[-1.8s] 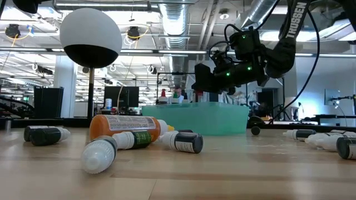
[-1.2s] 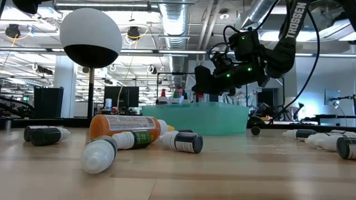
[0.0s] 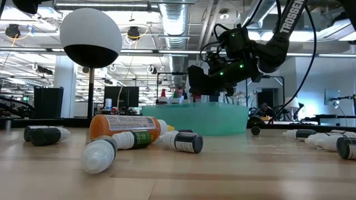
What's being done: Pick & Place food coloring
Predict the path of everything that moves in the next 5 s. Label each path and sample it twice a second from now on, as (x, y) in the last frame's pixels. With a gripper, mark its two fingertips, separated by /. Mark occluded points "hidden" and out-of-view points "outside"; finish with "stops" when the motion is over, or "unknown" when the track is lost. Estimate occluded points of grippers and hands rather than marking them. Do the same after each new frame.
bottle with pink cap: (196, 103) (197, 104) (193, 110) stops
robot's left gripper: outside outside outside outside outside outside outside outside outside outside (171, 19)/outside
robot's right gripper: (190, 92)/(195, 93) (191, 92)/(197, 93) (189, 92)/(195, 94) (190, 92)/(196, 93) (190, 92)/(196, 93) (188, 89)/(194, 90) (191, 49)/(197, 51) (221, 14)/(222, 17) outside/(255, 4) outside outside

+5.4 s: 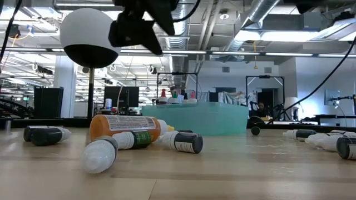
robot's left gripper: (163, 54)/(173, 35) (159, 85)/(170, 74) (160, 97)/(170, 91) (195, 72)/(207, 59) (263, 58)/(282, 39) (175, 83)/(182, 82) (174, 91)/(180, 91) (163, 83)/(169, 86) (176, 73)/(185, 74) (206, 65)/(218, 65) (230, 64)/(246, 62)
robot's right gripper: outside/(285, 0) outside/(282, 2) outside/(282, 2) outside/(282, 4) outside/(282, 5) (295, 1)/(285, 8) (296, 4)/(286, 11) (305, 3)/(293, 11) outside/(301, 4) outside/(297, 5) outside/(297, 5)

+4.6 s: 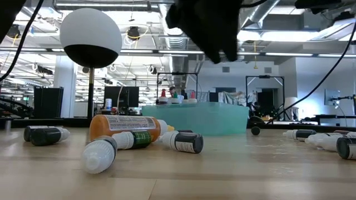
robot's left gripper: (217, 62)/(231, 60) (227, 76)/(242, 77) (188, 49)/(197, 51) outside/(184, 1) (191, 13)/(195, 4) (183, 70)/(187, 62) (160, 88)/(167, 81) (180, 75)/(190, 62) (178, 71)/(188, 52) (181, 72)/(192, 54) (196, 54)/(202, 36)
robot's right gripper: outside/(297, 5) outside/(297, 5) outside/(296, 4) outside/(286, 8) outside/(286, 7) (299, 3)/(289, 11) (295, 5)/(287, 12) (295, 2)/(286, 9) (296, 4)/(287, 12) (296, 5)/(287, 12) (293, 6)/(286, 14)

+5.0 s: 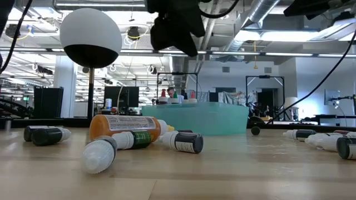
orange bottle with yellow cap: (129, 128) (129, 128) (129, 128) (129, 128) (129, 128) (133, 128) (133, 128) (130, 128) (122, 128) (108, 128) (95, 128)
small black bottle with white cap: (50, 136) (50, 136) (50, 136) (50, 136) (50, 136) (50, 136) (50, 136) (50, 136) (47, 136) (41, 136) (34, 136)
small dark white-label bottle: (44, 133) (44, 133) (44, 133) (44, 133) (44, 133) (44, 133) (44, 133) (44, 133) (43, 133) (40, 133) (37, 133)
robot's left gripper: (196, 54)/(202, 36) (201, 49)/(206, 30) (144, 72)/(141, 68) (193, 51)/(196, 38) (159, 101)/(166, 95) (163, 117)/(172, 113) (163, 122)/(172, 120) (158, 129)/(165, 129) (146, 133)/(151, 134) (140, 133)/(144, 135) (131, 132)/(132, 133)

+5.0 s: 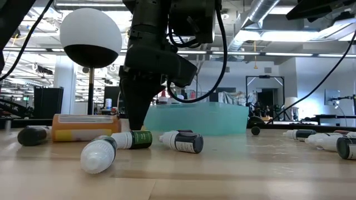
orange bottle with yellow cap: (95, 128) (93, 127) (92, 127) (91, 127) (91, 127) (92, 127) (97, 126) (104, 124) (113, 117) (137, 91) (163, 72)
small black bottle with white cap: (34, 136) (46, 137) (49, 136) stops
small dark white-label bottle: (37, 133) (26, 132) (21, 132) stops
robot's left gripper: (131, 132)/(132, 133) (133, 132)/(133, 134) (115, 128)/(113, 128) (116, 128)/(114, 129) (116, 128)/(113, 129) (118, 128)/(116, 129) (121, 128)/(120, 130) (132, 130)/(132, 131) (137, 127)/(137, 128) (163, 81)/(165, 80) (186, 47)/(191, 48)
robot's right gripper: (297, 10)/(288, 17) (297, 10)/(288, 17) (291, 21)/(284, 26) (283, 31)/(277, 34) stops

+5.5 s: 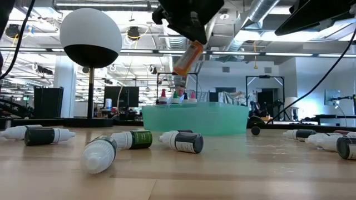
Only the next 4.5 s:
orange bottle with yellow cap: (190, 54) (195, 72) (177, 66) (170, 71) (164, 83) (158, 88) (153, 98) (154, 104) (154, 109) (156, 112)
robot's left gripper: (198, 41)/(204, 42) (200, 57)/(206, 58) (178, 51)/(184, 50) (166, 59)/(172, 57) (161, 69)/(167, 68) (156, 73)/(163, 73) (148, 83)/(154, 83) (152, 87)/(159, 87) (151, 92)/(157, 92) (149, 95)/(158, 94)

